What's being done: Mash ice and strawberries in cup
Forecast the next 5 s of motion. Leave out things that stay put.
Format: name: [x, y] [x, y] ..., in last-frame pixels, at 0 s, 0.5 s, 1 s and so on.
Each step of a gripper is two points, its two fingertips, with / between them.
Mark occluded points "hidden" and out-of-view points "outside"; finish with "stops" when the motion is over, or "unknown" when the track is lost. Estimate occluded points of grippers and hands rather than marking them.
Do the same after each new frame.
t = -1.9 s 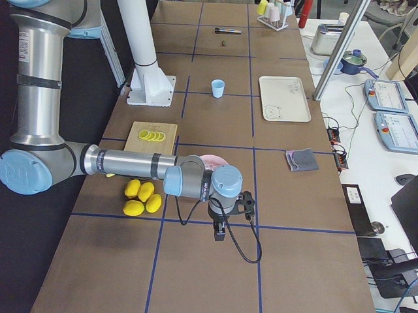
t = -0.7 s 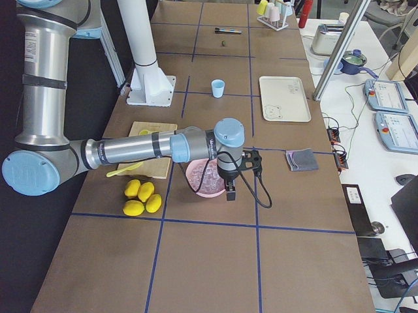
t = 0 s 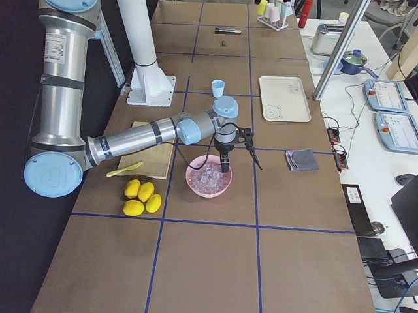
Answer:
clear ice cube: [217, 175] [217, 175] [217, 175] [217, 175] [217, 175] [217, 175] [233, 143] [233, 119] [229, 104] [225, 91] [220, 78]
robot's right gripper: [223, 154]/[225, 172] [222, 160]/[223, 176] [219, 166]/[221, 179] [217, 168]/[218, 180] [215, 171]/[216, 179] [217, 169]/[217, 173] [232, 141]/[233, 145] [232, 118]/[233, 122] [226, 88]/[227, 91] [221, 76]/[221, 79] [220, 78]/[220, 81]

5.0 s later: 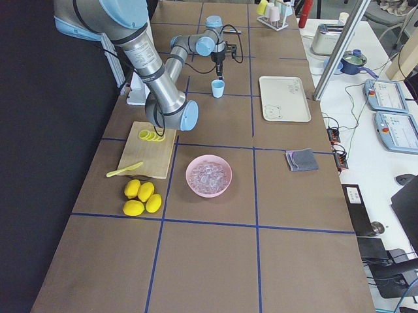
robot's right gripper: [220, 78]/[220, 81] [219, 76]/[219, 83] [224, 76]/[224, 86] [225, 93]/[227, 104] [220, 118]/[226, 131] [215, 141]/[222, 156] [212, 159]/[219, 173] [207, 163]/[213, 176] [205, 165]/[210, 178] [206, 168]/[209, 175] [209, 167]/[211, 172]

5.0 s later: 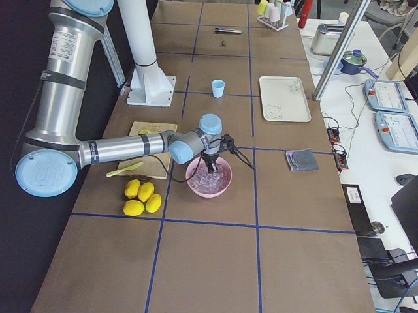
clear ice cube: [213, 173] [222, 149] [227, 122] [223, 91] hidden hidden hidden hidden hidden hidden hidden
robot's right gripper: [209, 167]/[211, 172] [219, 147]/[220, 151] [229, 107]/[229, 111] [225, 82]/[225, 85] [221, 75]/[220, 78] [220, 77]/[219, 81] [222, 74]/[219, 83] [226, 83]/[226, 95] [222, 109]/[225, 123] [214, 140]/[218, 156] [207, 161]/[209, 177]

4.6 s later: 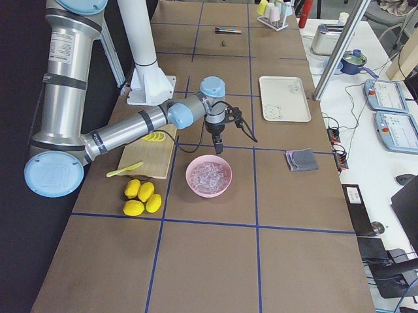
clear ice cube: [199, 183] [199, 183] [199, 183] [199, 183] [199, 183] [199, 183] [202, 180] [214, 147] [227, 110] [223, 89] [219, 80]
robot's right gripper: [213, 145]/[216, 161] [207, 164]/[207, 179] [207, 170]/[204, 182] [204, 172]/[202, 182] [203, 176]/[201, 184] [203, 178]/[201, 185] [206, 172]/[205, 176] [225, 137]/[225, 141] [229, 107]/[229, 110] [224, 83]/[223, 86] [220, 77]/[220, 79]

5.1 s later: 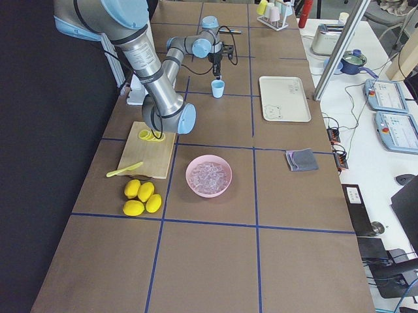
robot's left gripper: outside/[224, 0] outside/[224, 1] outside/[224, 1] outside/[224, 0] outside/[226, 0] outside outside [240, 7]/[235, 11] [233, 23]/[230, 29] [228, 32]/[226, 39] [226, 37]/[223, 43]
robot's right gripper: [219, 77]/[219, 79] [218, 76]/[218, 82] [219, 73]/[218, 83] [233, 76]/[232, 87] [247, 101]/[249, 114] [241, 152]/[249, 169] [216, 193]/[220, 216] [209, 197]/[211, 221] stops

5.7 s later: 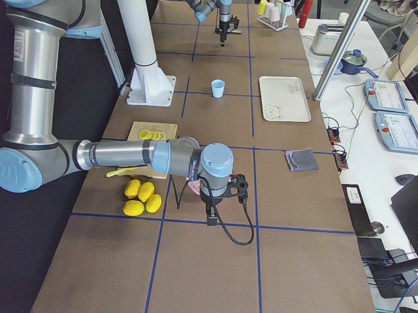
small strawberry: [223, 43] [223, 42] [223, 42] [224, 42] [225, 46] [222, 56] [219, 69] [218, 76] [218, 82] [218, 84] [218, 86]
robot's left gripper: [225, 40]/[223, 46] [225, 41]/[222, 47] [224, 43]/[223, 45] [225, 40]/[224, 42] [228, 42]/[227, 44] [220, 55]/[220, 58] [217, 71]/[218, 74] [217, 77]/[217, 80] [217, 77]/[217, 80] [216, 73]/[217, 81] [217, 59]/[216, 67]

